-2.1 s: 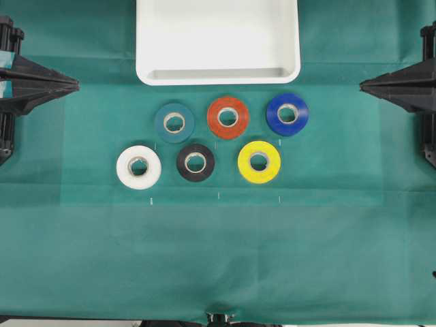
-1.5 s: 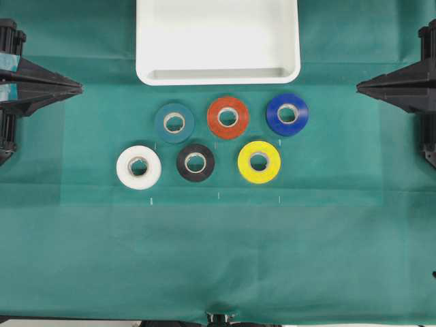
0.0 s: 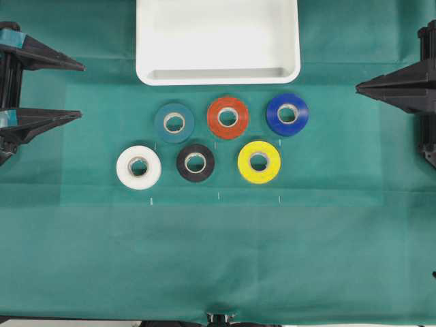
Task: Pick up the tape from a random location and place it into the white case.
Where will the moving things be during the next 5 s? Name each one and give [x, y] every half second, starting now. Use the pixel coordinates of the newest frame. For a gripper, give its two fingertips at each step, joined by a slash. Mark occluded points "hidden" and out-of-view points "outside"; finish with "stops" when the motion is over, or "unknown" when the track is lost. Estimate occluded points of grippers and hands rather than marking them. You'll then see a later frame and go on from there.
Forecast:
robot's left gripper: [83, 63]/[78, 117] [121, 65]/[118, 119] [212, 68]/[212, 122] [289, 70]/[291, 123] [319, 58]/[322, 111] [323, 58]/[327, 111] [317, 77]/[320, 125] [306, 85]/[307, 132] [306, 89]/[306, 136] [307, 92]/[307, 138] [299, 92]/[300, 136]

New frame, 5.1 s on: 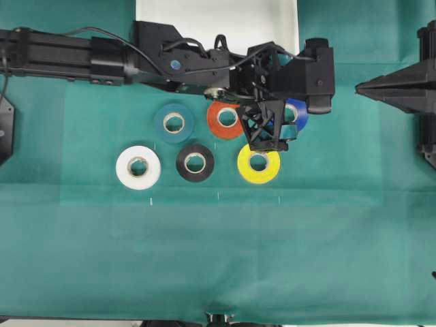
blue tape roll: [287, 114] [287, 114] [287, 114] [287, 114] [287, 114] [287, 114] [287, 114] [287, 114] [287, 114] [287, 113] [290, 103]
robot's left gripper: [298, 93]/[299, 136] [292, 108]/[294, 147] [291, 113]/[293, 151] [291, 114]/[292, 152] [290, 114]/[292, 152] [290, 114]/[292, 152] [290, 115]/[292, 152] [291, 127]/[291, 139] [291, 127]/[292, 139] [293, 128]/[293, 139] [296, 111]/[295, 125]

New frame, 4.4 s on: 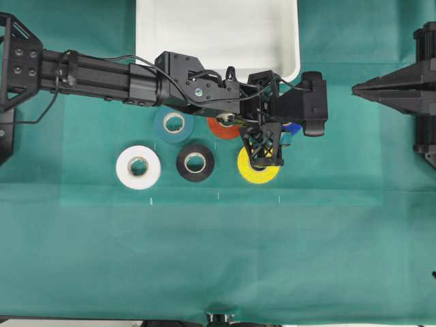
blue tape roll: [287, 114] [289, 105] [291, 95] [294, 88] [294, 87] [293, 72] [288, 34] [271, 18] [250, 8] [230, 0] [219, 0]
robot's left gripper: [291, 128]/[291, 139] [296, 114]/[296, 128] [298, 104]/[297, 118] [305, 98]/[304, 114] [304, 98]/[303, 113] [304, 98]/[303, 113] [298, 55]/[298, 70] [287, 7]/[289, 22] [277, 7]/[280, 21] [232, 6]/[235, 20] [223, 3]/[226, 17]

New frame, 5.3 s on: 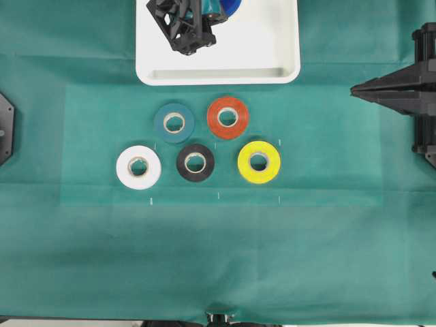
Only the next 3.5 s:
blue tape roll: [216, 0] [213, 1] [209, 17] [207, 24] [207, 24] [208, 26] stops
robot's left gripper: [223, 3]/[226, 17] [220, 9]/[223, 22] [216, 28]/[219, 40] [214, 32]/[217, 43] [211, 36]/[215, 47] [214, 35]/[218, 45] [211, 24]/[221, 55] [210, 25]/[220, 55]

